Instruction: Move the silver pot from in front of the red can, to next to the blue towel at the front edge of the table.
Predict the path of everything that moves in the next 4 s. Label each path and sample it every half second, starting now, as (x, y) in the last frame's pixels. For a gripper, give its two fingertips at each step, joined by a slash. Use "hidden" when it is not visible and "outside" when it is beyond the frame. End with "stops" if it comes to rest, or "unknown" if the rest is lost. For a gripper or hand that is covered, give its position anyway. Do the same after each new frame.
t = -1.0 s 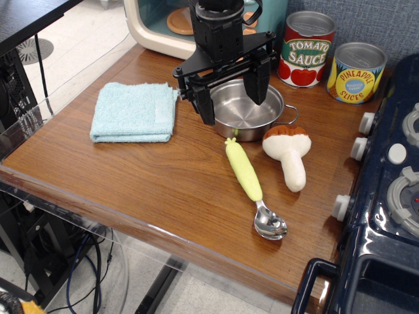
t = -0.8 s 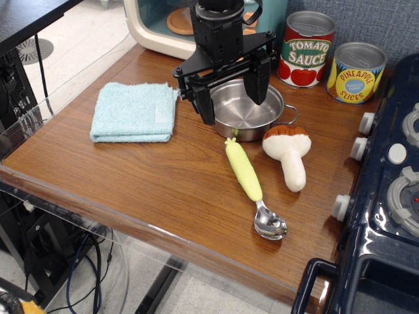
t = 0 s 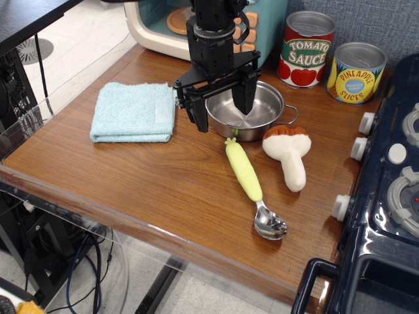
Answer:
silver pot: (245, 110) (245, 110) (253, 107) (258, 107) (240, 82) (201, 94) (179, 125) (158, 156) (145, 174)
black robot gripper: (204, 132)/(246, 114) (202, 133)/(241, 118) (224, 140)/(247, 123) (224, 131)/(237, 120) (204, 107)/(217, 96) (160, 121)/(174, 109) (137, 153)/(155, 143) (115, 186)/(136, 176) (98, 205)/(134, 190)

